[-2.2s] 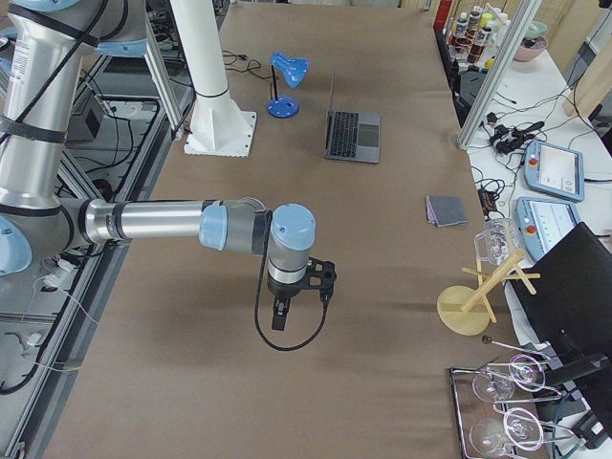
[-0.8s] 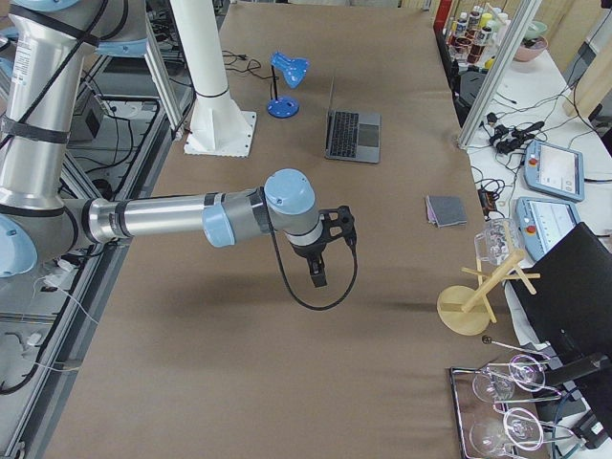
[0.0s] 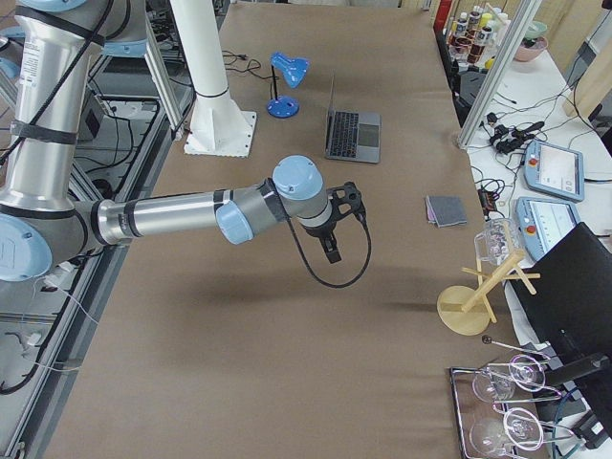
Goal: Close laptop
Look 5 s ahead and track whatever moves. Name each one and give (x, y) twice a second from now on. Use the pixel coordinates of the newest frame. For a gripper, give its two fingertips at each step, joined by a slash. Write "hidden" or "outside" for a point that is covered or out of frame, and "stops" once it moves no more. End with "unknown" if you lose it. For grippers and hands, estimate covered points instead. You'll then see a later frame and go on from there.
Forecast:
robot's left gripper: outside (360, 10)/(351, 15) (346, 38)/(338, 39) (325, 58)/(321, 56) (317, 65)/(317, 65) (318, 72)/(318, 72) (319, 72)/(319, 72) (324, 76)/(324, 76) (330, 78)/(330, 78) (337, 79)/(337, 79) (347, 81)/(347, 81)
robot's right gripper: (326, 225)/(337, 255) (327, 202)/(334, 230) (321, 166)/(323, 189) (299, 146)/(299, 150) (297, 126)/(297, 126) (304, 117)/(304, 117) (312, 115)/(312, 115) (320, 115)/(320, 115) (327, 115)/(327, 115) (335, 116)/(335, 116) (347, 120)/(347, 120)

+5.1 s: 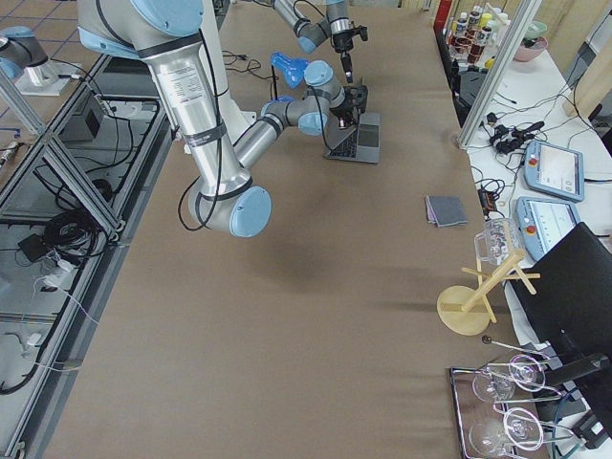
robot's left gripper: (350, 81)/(350, 81) (364, 89)/(364, 89) (373, 96)/(373, 96) (374, 102)/(374, 102) (372, 105)/(372, 105) (371, 100)/(370, 101) (364, 66)/(361, 73) (363, 23)/(357, 32) outside outside outside
robot's right gripper: (351, 122)/(351, 122) (361, 128)/(361, 128) (367, 136)/(367, 136) (368, 144)/(368, 144) (366, 146)/(366, 146) (367, 145)/(367, 146) (365, 152)/(364, 164) (350, 179)/(351, 202) (335, 245)/(339, 273) (308, 308)/(311, 341) (304, 312)/(306, 347)

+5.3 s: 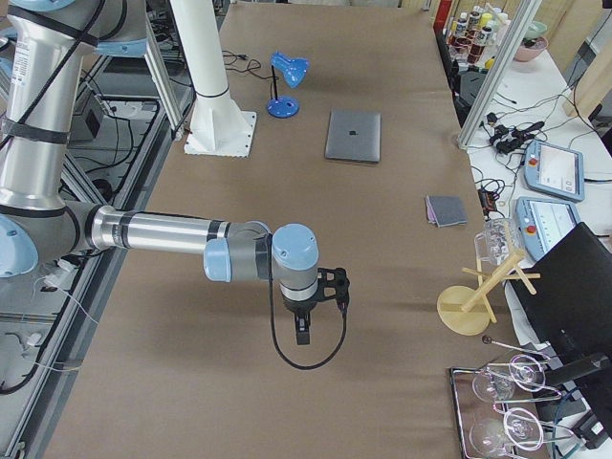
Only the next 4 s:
robot's right gripper: (303, 303)/(305, 337) (296, 285)/(295, 317) (295, 283)/(294, 315) stops

